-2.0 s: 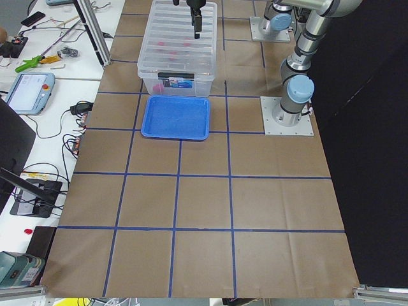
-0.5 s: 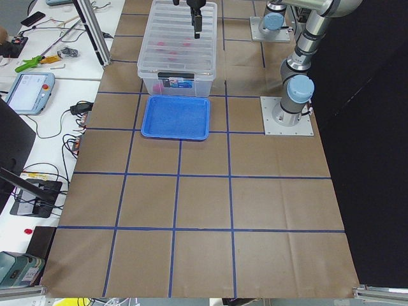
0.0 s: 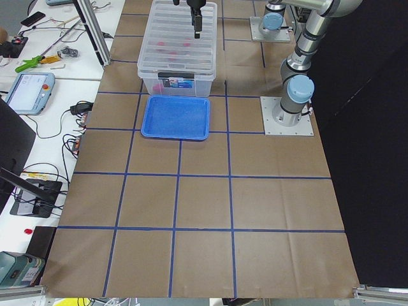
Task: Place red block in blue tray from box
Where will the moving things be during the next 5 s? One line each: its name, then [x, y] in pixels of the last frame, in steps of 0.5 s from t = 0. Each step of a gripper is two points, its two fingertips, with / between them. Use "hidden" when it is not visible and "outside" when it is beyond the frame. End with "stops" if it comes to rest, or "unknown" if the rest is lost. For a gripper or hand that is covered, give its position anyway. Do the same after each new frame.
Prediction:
clear plastic box lid: [180, 36] [180, 35] [180, 33] [181, 28] [183, 22] [185, 17] stops
robot's left gripper: [197, 39]/[194, 27] [197, 39]/[194, 27] [197, 39]/[194, 27] [197, 39]/[194, 27] [197, 39]/[194, 27] [197, 39]/[194, 27] [197, 39]/[194, 28] [194, 43]/[197, 31] [185, 49]/[198, 40] [178, 54]/[195, 50] [174, 66]/[190, 65]
robot's right gripper: outside [193, 7]/outside [191, 6]/outside [191, 1]/outside outside outside outside outside outside outside outside

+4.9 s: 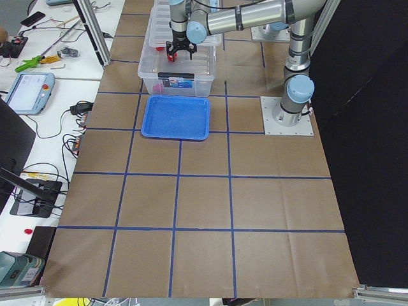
red block: hidden hidden hidden hidden hidden [177, 59] [176, 74] [174, 99] [176, 106] [178, 112] [179, 117]
robot's left gripper: [175, 63]/[190, 62] [173, 72]/[188, 72] [172, 79]/[186, 79] [175, 82]/[184, 82] [177, 77]/[183, 76] [177, 62]/[183, 61] [172, 75]/[179, 75] [172, 102]/[179, 101] [176, 115]/[182, 114] [175, 117]/[184, 117] [172, 107]/[188, 105]

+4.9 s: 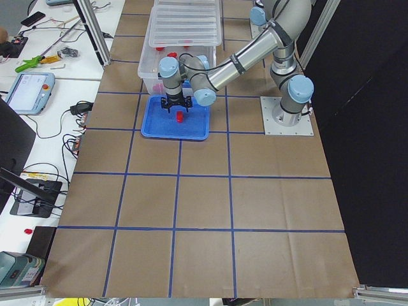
clear plastic box lid: [186, 14] [186, 14] [185, 15] [184, 15] [182, 16] [181, 19] [181, 22] [181, 25] [180, 29] [180, 32] [179, 35]
robot's left gripper: [171, 111]/[187, 111] [178, 85]/[195, 81] [187, 57]/[203, 49] [187, 43]/[200, 32] [185, 42]/[191, 31] [189, 42]/[188, 30] [190, 41]/[188, 28] [193, 43]/[191, 30] stops
robot's right gripper: outside outside outside outside outside outside outside [200, 1]/outside [199, 4]/outside [198, 7]/[200, 1] [195, 2]/outside

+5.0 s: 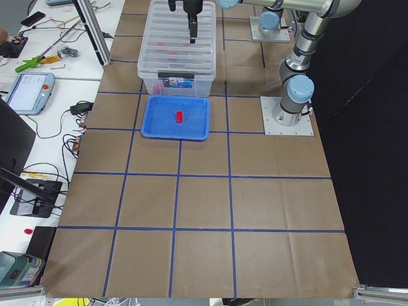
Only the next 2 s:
robot's right gripper: [194, 1]/outside outside outside outside outside

